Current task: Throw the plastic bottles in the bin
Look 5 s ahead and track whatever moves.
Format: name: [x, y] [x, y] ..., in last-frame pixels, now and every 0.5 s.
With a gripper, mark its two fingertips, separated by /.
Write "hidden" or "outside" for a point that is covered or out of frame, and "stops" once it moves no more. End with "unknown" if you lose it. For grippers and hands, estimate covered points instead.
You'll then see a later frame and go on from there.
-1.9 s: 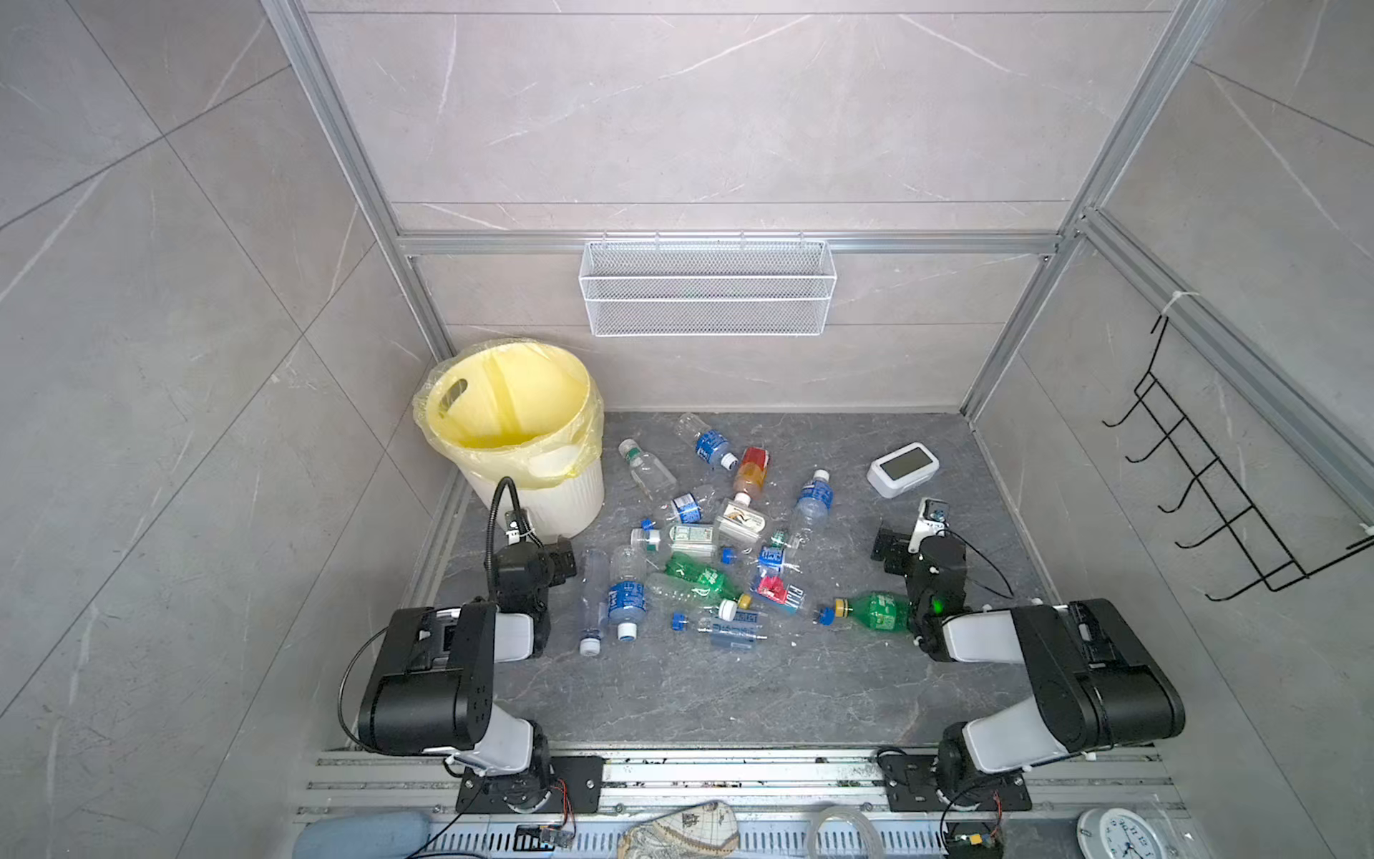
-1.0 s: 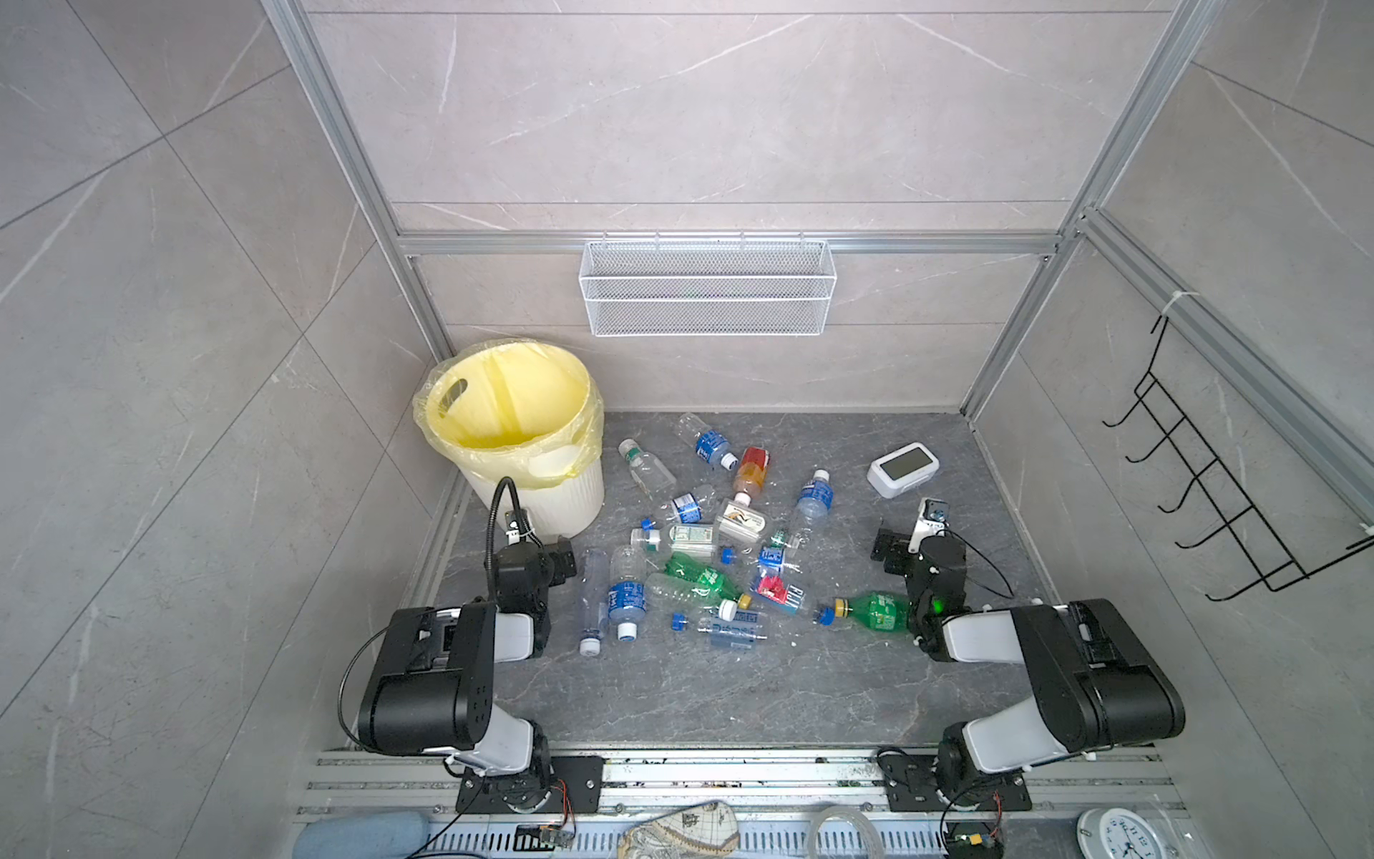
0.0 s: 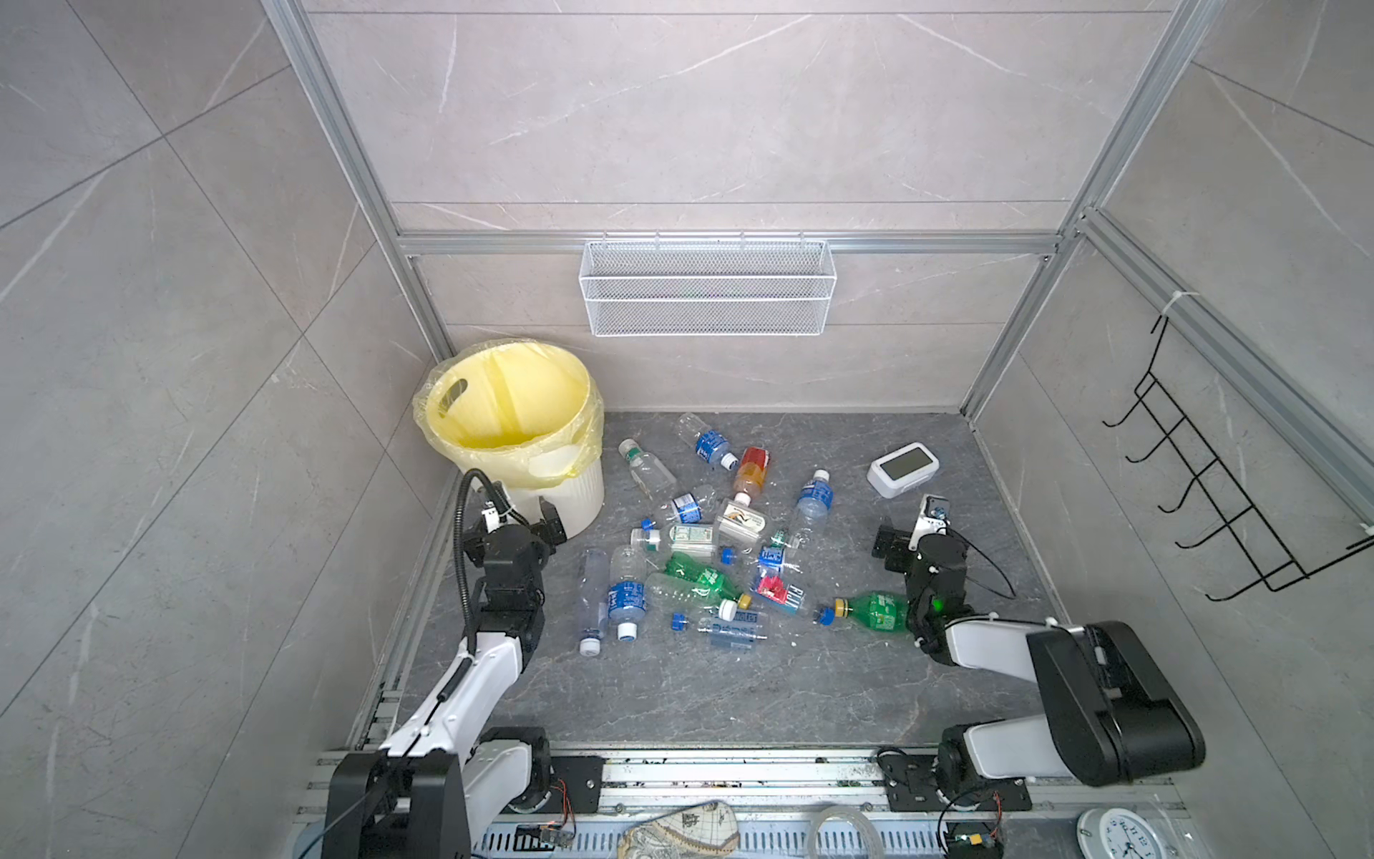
clear unlabelled bottle with white cap: [593, 599] [593, 599] [593, 599] [593, 599] [593, 599] [575, 552] [553, 446] [513, 346] [526, 385] hidden hidden
left gripper: [490, 503]/[545, 500] [522, 507]/[560, 507] [567, 558]/[599, 560] [575, 584]/[608, 582] [580, 588]/[605, 586] [560, 548]/[590, 543] [536, 451]/[574, 447] [497, 363]/[542, 356] [514, 351]/[549, 346] [597, 345]/[605, 375] [703, 406]/[696, 438]
right gripper: [876, 550]/[885, 522] [889, 522]/[906, 494] [801, 541]/[805, 505] [751, 565]/[749, 528] [743, 567]/[741, 530] [726, 548]/[721, 513] [689, 521]/[678, 484] [659, 502]/[638, 459] [658, 511]/[636, 471] [680, 520]/[667, 480] [786, 519]/[791, 480]

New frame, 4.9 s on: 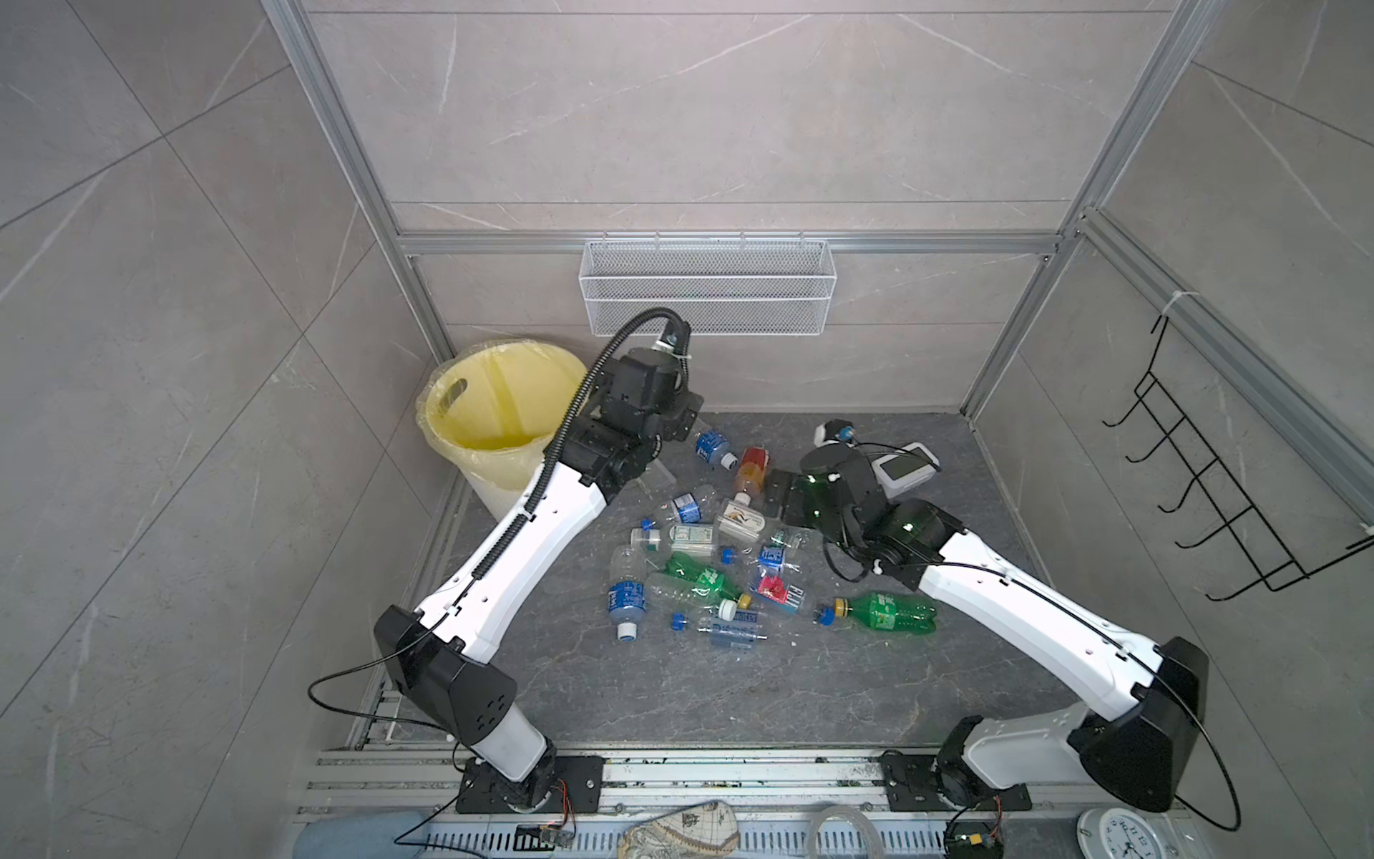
green bottle with yellow cap: [887, 612] [887, 612] [887, 612] [887, 612] [889, 614] [890, 613] [881, 568] [838, 513] [805, 490] [791, 480] [775, 476]
left gripper: [696, 397]/[689, 429] [732, 442]/[721, 470] [778, 489]/[766, 515] [783, 505]/[769, 531] [784, 519]/[769, 545] [785, 529]/[769, 554] [797, 536]/[780, 565] [799, 529]/[783, 559] [788, 517]/[774, 546] [776, 510]/[766, 537] [758, 503]/[766, 526]
right gripper: [766, 511]/[771, 472] [863, 550]/[874, 511] [879, 578]/[900, 539] [895, 607]/[896, 569] [904, 625]/[895, 590] [910, 616]/[892, 586] [902, 568]/[881, 540] [855, 513]/[835, 484] [821, 489]/[802, 459] [809, 478]/[791, 448] [795, 476]/[784, 444]

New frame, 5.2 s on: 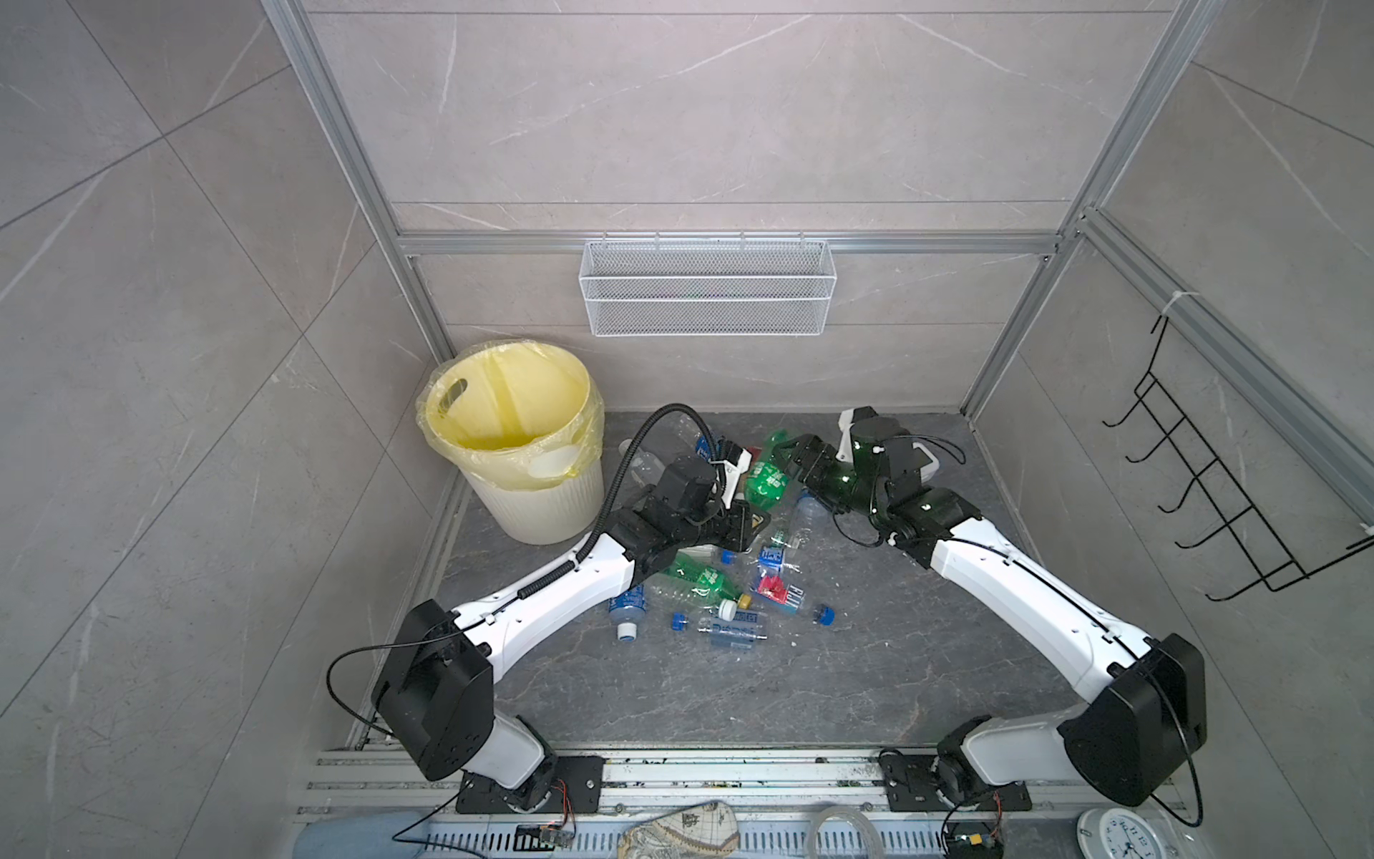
green bottle with yellow cap: [769, 475] [717, 460] [599, 376] [502, 326] hidden hidden hidden hidden hidden hidden hidden
left gripper: [751, 500]/[766, 522] [700, 487]/[724, 496] [588, 423]/[618, 427] [507, 382]/[542, 382] [563, 378]/[577, 414] [611, 406]/[618, 443] [718, 468]/[715, 499] [741, 491]/[736, 519] [749, 496]/[742, 524] stops
right gripper: [790, 475]/[781, 442] [764, 475]/[754, 438] [672, 518]/[655, 477] [654, 529]/[632, 486] [659, 540]/[637, 497] [693, 529]/[682, 486] [778, 514]/[781, 477] [793, 514]/[803, 480] [791, 521]/[804, 488] [788, 528]/[805, 496] [792, 528]/[811, 507]

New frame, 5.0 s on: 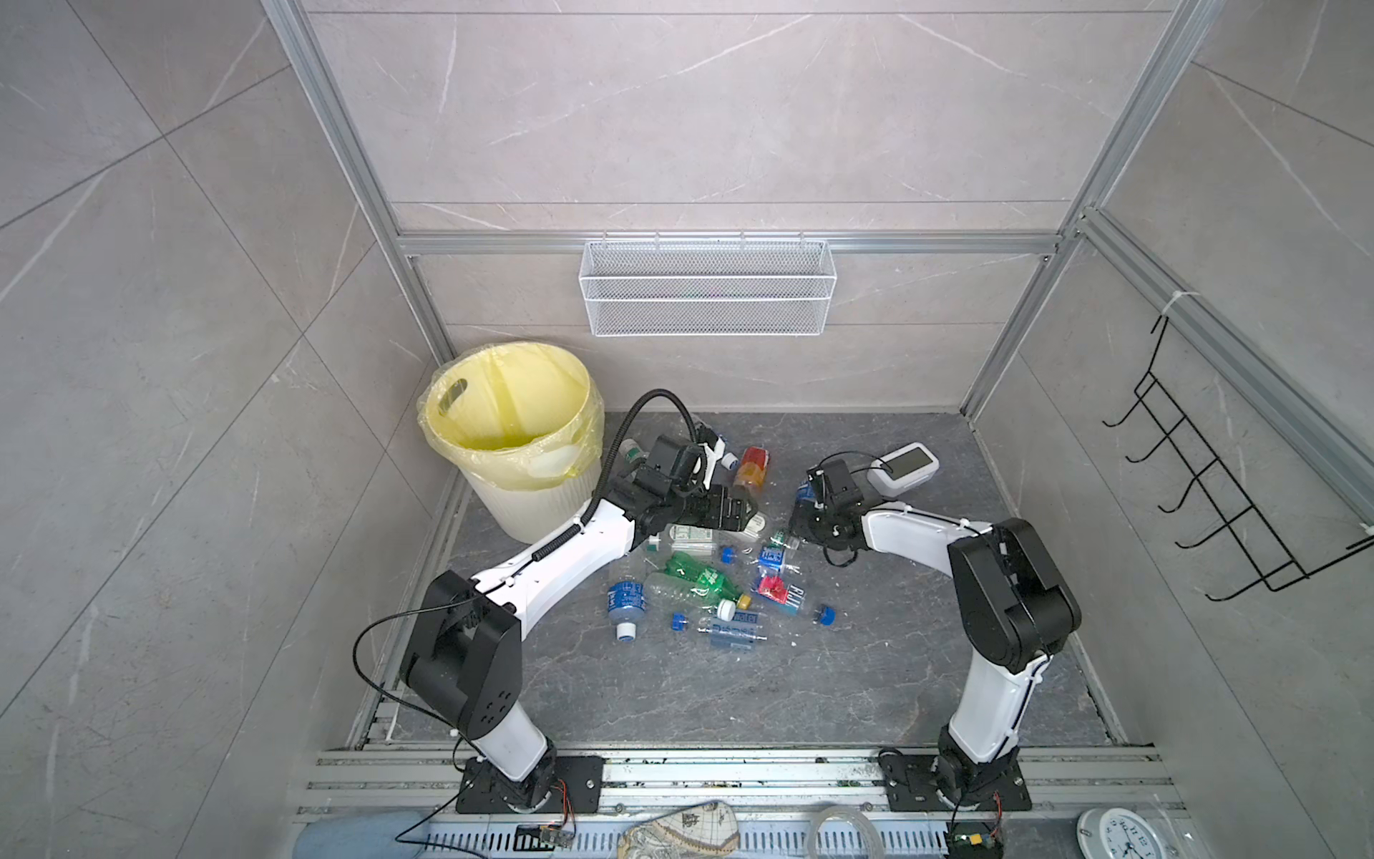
blue-label bottle with white cap: [809, 507] [809, 492] [773, 487] [751, 490] [737, 492] [732, 492] [732, 494] [726, 496] [702, 484] [647, 444] [545, 344]
left gripper: [756, 500]/[747, 528] [754, 500]/[745, 528] [742, 488]/[734, 515] [736, 476]/[727, 503] [733, 471]/[724, 497] [734, 472]/[726, 498] [734, 475]/[726, 500] [728, 479]/[719, 503] [707, 470]/[701, 494] [650, 432]/[656, 455] [532, 335]/[565, 333]
right gripper: [792, 528]/[811, 507] [794, 520]/[818, 509] [764, 524]/[789, 515] [743, 530]/[770, 519] [730, 533]/[758, 522] [726, 533]/[754, 522] [724, 533]/[754, 522] [719, 535]/[749, 522] [716, 532]/[754, 516] [713, 524]/[738, 508] [685, 526]/[663, 483]

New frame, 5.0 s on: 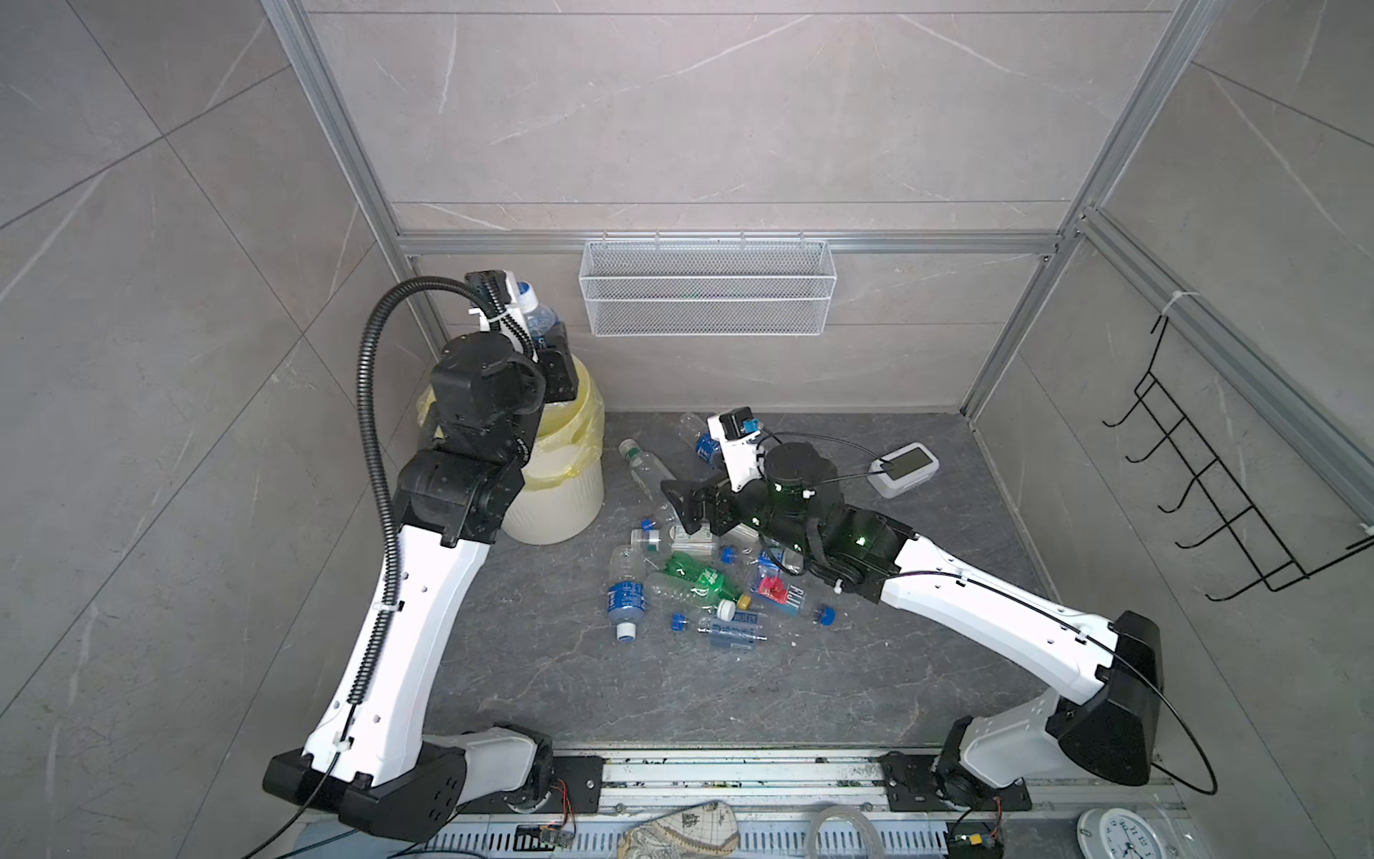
left gripper: [532, 335]/[565, 333] [560, 348]/[569, 387] [620, 376]/[625, 419] [683, 470]/[681, 500] [713, 494]/[709, 522] [728, 498]/[721, 526] stops
right gripper: [685, 526]/[663, 483] [674, 539]/[653, 498] [689, 548]/[672, 507] [754, 541]/[743, 500] [779, 586]/[773, 547] [786, 615]/[782, 574] [775, 618]/[774, 579] [771, 621]/[773, 583] [772, 625]/[774, 588] stops

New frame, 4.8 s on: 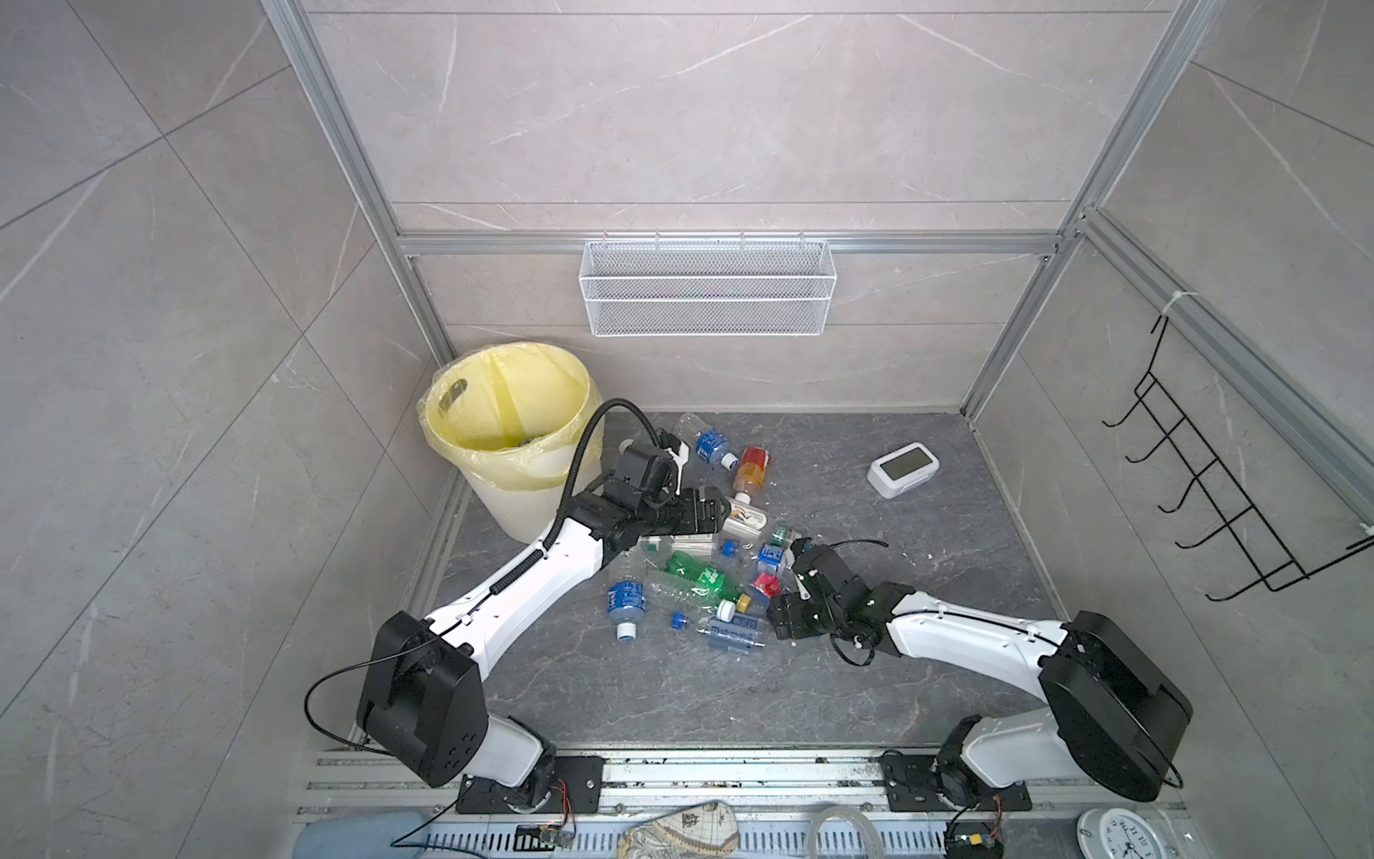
red-label bottle with blue cap: [781, 593] [779, 591] [774, 592] [773, 590] [771, 580] [754, 545] [739, 521] [728, 509] [722, 505] [694, 487] [627, 420]
left gripper: [732, 500]/[724, 528] [732, 500]/[724, 528] [734, 500]/[725, 528] [734, 498]/[726, 526] [734, 496]/[726, 524] [723, 495]/[716, 522] [713, 487]/[708, 515] [711, 484]/[704, 511] [713, 489]/[704, 511] [685, 474]/[685, 503] [617, 410]/[629, 440]
right gripper: [775, 629]/[779, 593] [775, 627]/[781, 593] [768, 616]/[787, 591] [769, 611]/[789, 592] [769, 603]/[788, 586] [752, 570]/[773, 554] [733, 546]/[756, 532] [718, 533]/[743, 521] [708, 532]/[740, 516] [703, 536]/[734, 519] [681, 528]/[672, 494]

